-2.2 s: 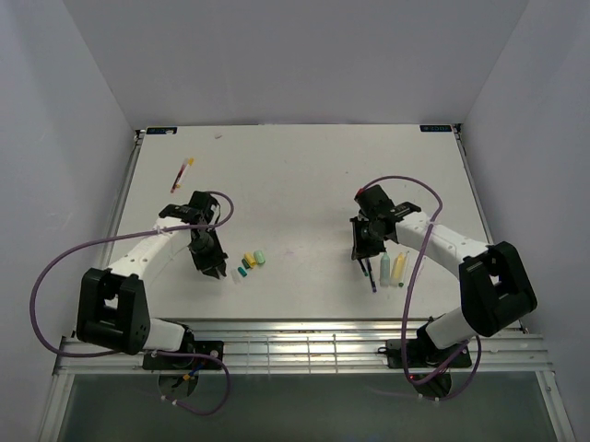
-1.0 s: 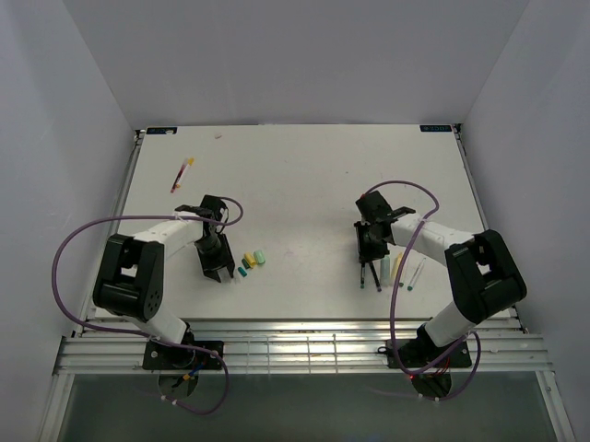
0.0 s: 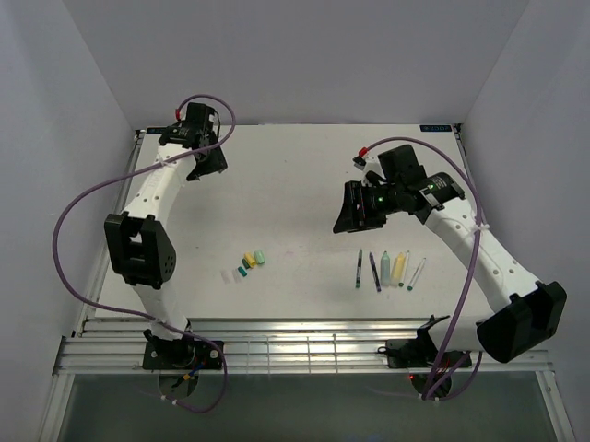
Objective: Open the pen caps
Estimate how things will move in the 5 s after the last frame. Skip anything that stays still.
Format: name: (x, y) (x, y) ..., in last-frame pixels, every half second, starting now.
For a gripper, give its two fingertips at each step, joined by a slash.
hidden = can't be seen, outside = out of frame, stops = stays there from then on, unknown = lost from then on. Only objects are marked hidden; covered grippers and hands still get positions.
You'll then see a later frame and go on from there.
red pen: hidden (178, 177) (178, 177) (176, 174) (174, 171) (176, 172) (215, 180) (249, 191) (263, 197) (263, 200) (269, 214)
clear pen cap: hidden (184, 164) (184, 164) hidden hidden hidden hidden (246, 171) (260, 176) (259, 177) (264, 189)
robot's left gripper: (198, 178)/(217, 172) (171, 165)/(188, 161) (169, 162)/(183, 158) (166, 166)/(178, 162) (170, 174)/(181, 171) (172, 174)/(172, 174) (178, 158)/(178, 158) (260, 195)/(260, 195) (263, 196)/(263, 196) (263, 199)/(264, 199) (263, 204)/(270, 194)
robot's right gripper: (334, 229)/(346, 229) (314, 211)/(325, 213) (315, 203)/(326, 206) (316, 202)/(327, 206) (315, 202)/(326, 206) (316, 203)/(327, 207) (318, 209)/(329, 213) (291, 221)/(299, 227) (264, 208)/(271, 213) (254, 214)/(254, 215) (264, 230)/(264, 230)

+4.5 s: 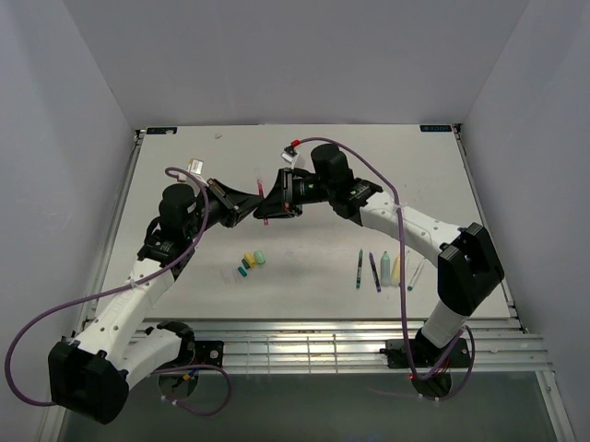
red pen: (263, 199) (269, 213) (271, 219) (276, 226) (290, 244) (313, 253) (334, 254) (341, 251) (342, 252) (347, 257) (354, 263)
clear pen cap: (259, 176) (264, 188) (265, 193) (265, 192) hidden hidden hidden (219, 288) stops
robot's left gripper: (263, 199)/(264, 199) (263, 204)/(270, 194) (272, 201)/(275, 196) (276, 201)/(276, 201) (267, 188)/(267, 187) (249, 250)/(250, 250) (224, 279)/(225, 279) (218, 293)/(219, 292) (217, 290)/(227, 285) (219, 278)/(231, 271) (223, 240)/(236, 232)
robot's right gripper: (254, 214)/(254, 215) (264, 230)/(264, 230) (262, 236)/(263, 236) (265, 238)/(265, 238) (283, 258)/(285, 258) (323, 262)/(324, 263) (335, 267)/(336, 267) (338, 261)/(339, 261) (339, 264)/(341, 264) (345, 265)/(346, 265) (353, 271)/(357, 271)

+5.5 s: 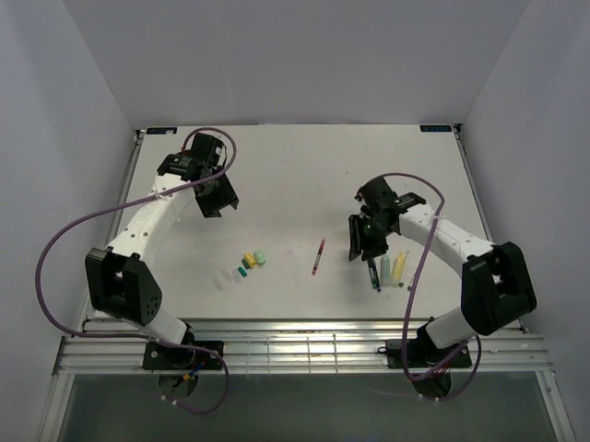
red pen: (318, 257) (289, 249) (272, 245) stops
white marker with orange end: hidden (191, 174) (192, 174) (197, 175) (206, 183) (229, 177) (255, 204) (264, 204) (268, 204) (273, 212) (277, 214)
orange cap: hidden (192, 162) hidden hidden hidden (233, 157) (254, 186) (261, 185) (264, 186) (267, 195) (272, 197)
robot's left gripper: (220, 214)/(234, 207) (167, 194)/(183, 185) (180, 174)/(195, 169) (186, 175)/(193, 173) (205, 180)/(205, 180) (225, 167)/(226, 166) (255, 201)/(256, 201) (264, 201)/(265, 200) (267, 199)/(268, 198) (265, 201)/(273, 193) (277, 193)/(277, 193)
robot's right gripper: (350, 258)/(361, 258) (338, 238)/(349, 238) (325, 227)/(335, 228) (323, 220)/(333, 222) (330, 224)/(340, 225) (332, 234)/(341, 235) (303, 217)/(312, 221) (267, 214)/(277, 218) (259, 217)/(261, 218) (267, 230)/(269, 231) (267, 231)/(268, 232)

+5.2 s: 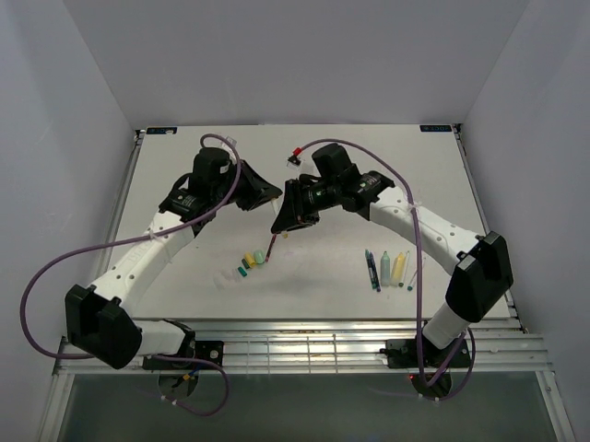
white marker with orange end: (278, 215) (311, 242) (337, 252) (342, 255) (347, 257) (349, 260) (350, 264) stops
orange cap: (274, 198) (248, 199) (217, 243) (211, 273) (211, 289) (213, 296) (215, 301) stops
robot's left gripper: (278, 193)/(279, 192) (250, 180)/(251, 179) (219, 242)/(220, 242) (211, 276)/(212, 276) (212, 292)/(213, 291) (213, 298)/(215, 297) (217, 303)/(218, 303) (217, 306)/(220, 304) (213, 302)/(219, 300) (210, 281)/(217, 278) (213, 267)/(232, 258)
robot's right gripper: (273, 229)/(275, 230) (321, 272)/(323, 271) (336, 266)/(339, 265) (342, 270)/(345, 270) (345, 271)/(348, 271) (350, 276)/(353, 276) (350, 276)/(353, 276) (350, 276)/(353, 276) (350, 276)/(353, 276) (348, 276)/(354, 276) (351, 273)/(364, 272)

